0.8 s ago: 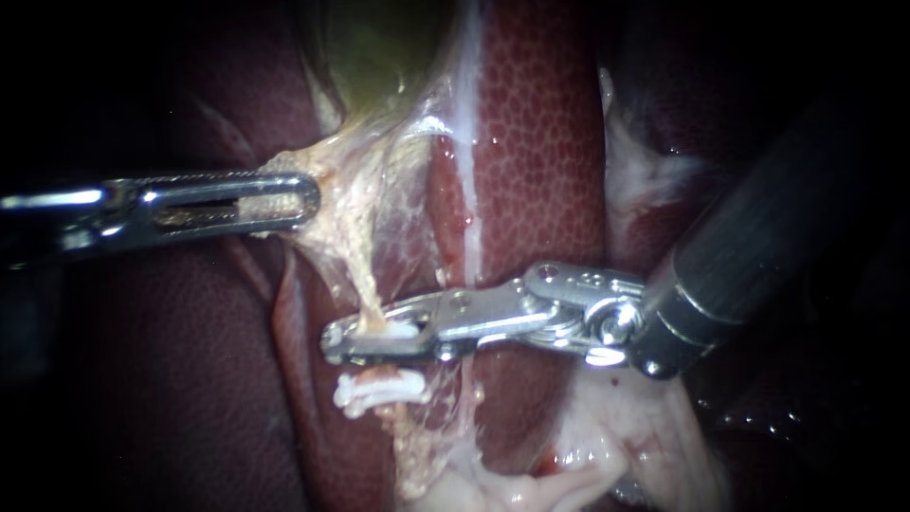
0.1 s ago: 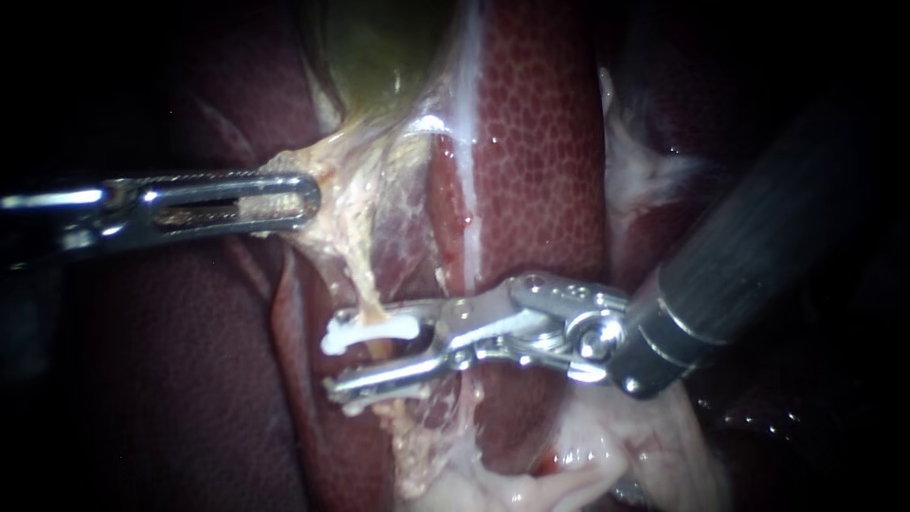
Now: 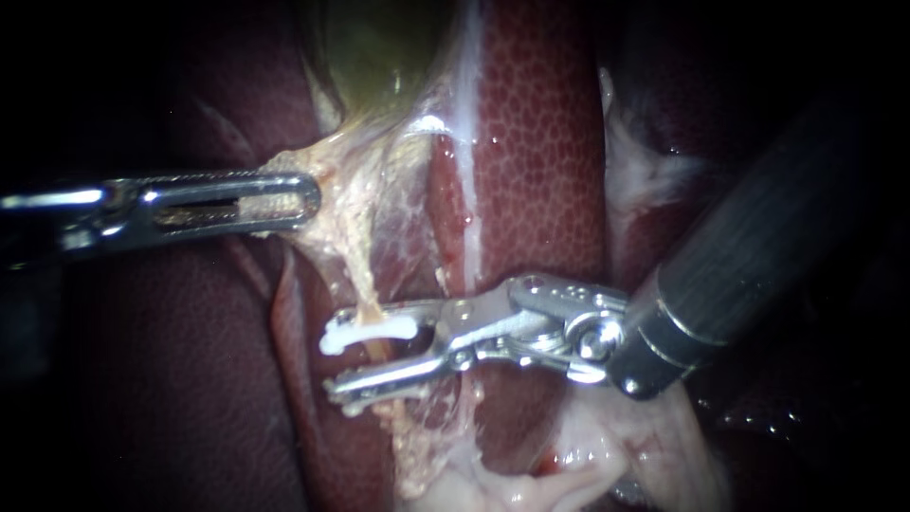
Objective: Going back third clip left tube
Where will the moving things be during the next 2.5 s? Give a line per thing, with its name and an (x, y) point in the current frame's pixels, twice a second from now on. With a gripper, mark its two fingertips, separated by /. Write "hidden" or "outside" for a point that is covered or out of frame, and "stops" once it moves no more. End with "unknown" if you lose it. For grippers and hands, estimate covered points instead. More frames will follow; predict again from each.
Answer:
white surgical clip: (368, 333) (360, 327) (361, 326) (381, 323) (401, 320) (412, 319)
pair of white surgical clips: (378, 390) (377, 387) (377, 385) (390, 384) (404, 383) (412, 383)
pale tissue tube (cystic duct): (365, 296) (361, 296) (361, 296) (380, 297) (399, 299) (411, 300)
left gripper: (317, 189)/(320, 203) (317, 191)/(320, 205) (316, 191)/(318, 205) (357, 196)/(360, 210) (399, 202)/(402, 215) (424, 205)/(427, 218)
right gripper: (334, 319)/(330, 387) (361, 306)/(350, 383) (462, 292)/(472, 371) (494, 273)/(507, 358) (527, 254)/(542, 344) (546, 243)/(563, 336)

